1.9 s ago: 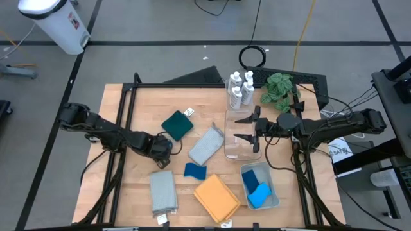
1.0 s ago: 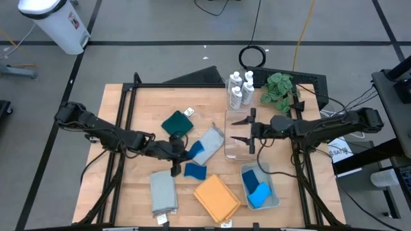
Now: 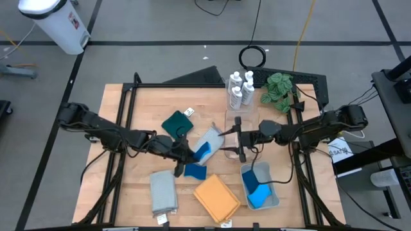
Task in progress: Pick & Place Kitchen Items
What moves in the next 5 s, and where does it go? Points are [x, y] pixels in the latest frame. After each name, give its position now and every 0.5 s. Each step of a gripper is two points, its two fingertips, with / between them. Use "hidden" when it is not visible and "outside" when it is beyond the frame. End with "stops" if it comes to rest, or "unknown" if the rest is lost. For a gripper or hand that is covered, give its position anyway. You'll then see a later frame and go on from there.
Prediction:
blue sponge: [202, 151] [207, 150] [213, 149] [218, 155] [217, 158] [218, 155] [223, 150] [228, 148] [229, 142] [232, 130] [240, 115]
robot's left gripper: [200, 158]/[200, 161] [206, 158]/[206, 161] [213, 157]/[212, 160] [216, 163]/[216, 166] [216, 164]/[215, 167] [213, 155]/[212, 164] [199, 137]/[202, 151] [181, 124]/[188, 137] [182, 124]/[188, 138] [169, 123]/[172, 138] [166, 123]/[169, 136]
robot's right gripper: [219, 147]/[218, 136] [219, 152]/[218, 141] [219, 151]/[218, 140] [221, 156]/[218, 146] [221, 154]/[220, 151] [222, 155]/[222, 155] [231, 146]/[231, 146] [235, 144]/[235, 144] [237, 136]/[237, 136] [240, 129]/[240, 128] [247, 115]/[247, 115]

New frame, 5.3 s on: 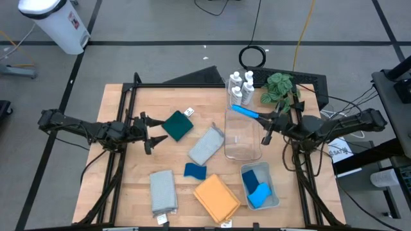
blue sponge: [245, 112] [258, 116] [250, 130] [251, 156] [252, 177] [257, 176] [256, 177] [256, 178] stops
robot's left gripper: [166, 123]/[169, 136] [166, 123]/[169, 136] [166, 123]/[169, 136] [168, 124]/[171, 137] [164, 117]/[170, 129] [163, 116]/[169, 127] [163, 116]/[169, 127] [163, 116]/[169, 127] [163, 116]/[169, 127] [165, 118]/[170, 127] [179, 136]/[180, 148]
robot's right gripper: [252, 114]/[252, 114] [264, 118]/[264, 118] [258, 133]/[258, 133] [249, 173]/[249, 173] [264, 174]/[264, 174] [262, 171]/[262, 171] [258, 170]/[258, 170] [258, 178]/[256, 173] [257, 188]/[255, 178] [237, 176]/[234, 166] [224, 159]/[222, 148]

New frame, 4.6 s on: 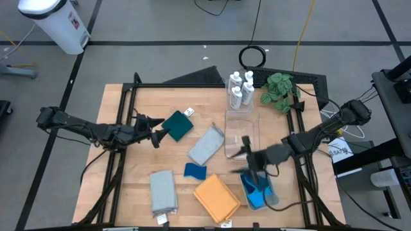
blue sponge: [195, 171] [195, 171] [195, 171] [194, 171] [190, 168] [186, 165] [183, 163] stops
robot's left gripper: [166, 120]/[172, 128] [182, 142]/[182, 154] [194, 163]/[192, 177] [198, 170]/[197, 171] [196, 172]/[196, 172] [184, 166]/[184, 166] [187, 162]/[187, 163] [174, 153]/[175, 164] [177, 154]/[177, 167] [178, 155]/[178, 165] [175, 159]/[175, 160]
robot's right gripper: [230, 170]/[228, 159] [224, 159]/[223, 148] [225, 159]/[223, 149] [225, 159]/[223, 149] [223, 154]/[222, 144] stops

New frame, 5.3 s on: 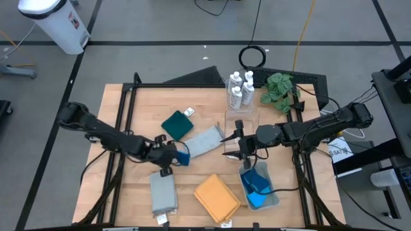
blue sponge: [180, 157] [193, 138] [199, 135] [200, 135] [201, 134] [203, 134] [205, 133] [226, 149] [253, 172] stops
robot's left gripper: [175, 156]/[175, 157] [188, 132]/[189, 134] [195, 131]/[196, 132] [195, 130]/[196, 132] [196, 131]/[197, 132] [197, 132]/[198, 133] [194, 128]/[200, 139] [196, 132]/[202, 146] [197, 129]/[203, 143] stops
robot's right gripper: [223, 152]/[221, 142] [221, 147]/[220, 137] [214, 140]/[215, 130] [205, 138]/[207, 129] [205, 139]/[205, 130] [205, 136]/[205, 133] [209, 134]/[209, 134] [228, 146]/[228, 146] [263, 172]/[263, 172] [262, 174]/[262, 174] [259, 170]/[259, 170]

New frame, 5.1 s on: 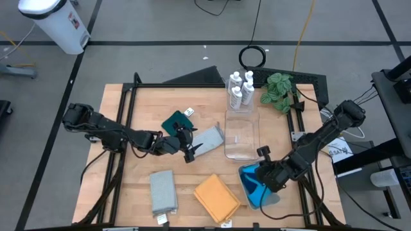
blue sponge: [252, 173] [252, 175] [251, 176] [250, 176] [249, 176] [247, 178] stops
robot's left gripper: [198, 129]/[203, 143] [199, 129]/[204, 143] [199, 130]/[203, 143] [198, 130]/[203, 143] [198, 130]/[202, 143] [198, 130]/[202, 143] [198, 130]/[202, 143] [198, 133]/[202, 146] [188, 141]/[188, 155] [190, 144]/[188, 156] [193, 141]/[192, 148]
robot's right gripper: [257, 169]/[257, 169] [256, 173]/[255, 172] [258, 177]/[256, 173] [258, 184]/[256, 179] [247, 184]/[246, 182] [238, 177]/[238, 177] [234, 169]/[234, 169] [237, 170]/[237, 170] [238, 161]/[238, 161] [234, 153]/[234, 153] [234, 153]/[234, 153]

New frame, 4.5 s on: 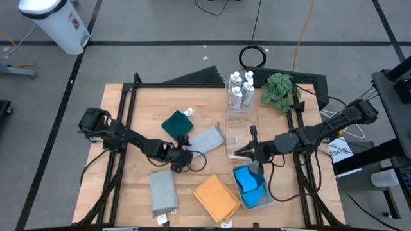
light grey scrubbing cloth: [204, 142] [204, 139] [204, 135] [207, 143] [208, 147] [207, 142] [207, 140] [214, 143] [225, 148] [223, 137] [223, 133]
robot's left gripper: [190, 144]/[188, 156] [193, 141]/[192, 148] [191, 141]/[191, 142] [199, 140]/[199, 140] [197, 137]/[198, 138] [197, 136]/[198, 137] [196, 138]/[197, 140] [186, 133]/[188, 139] [198, 149]/[198, 156] [206, 140]/[210, 150] [212, 136]/[216, 147]
robot's right gripper: [234, 153]/[234, 153] [234, 153]/[234, 153] [234, 153]/[234, 153] [216, 153]/[216, 145] [205, 152]/[206, 137] [202, 141]/[204, 131] [204, 139]/[204, 138] [218, 136]/[218, 136] [226, 141]/[226, 141] [224, 131]/[224, 131] [225, 128]/[225, 128]

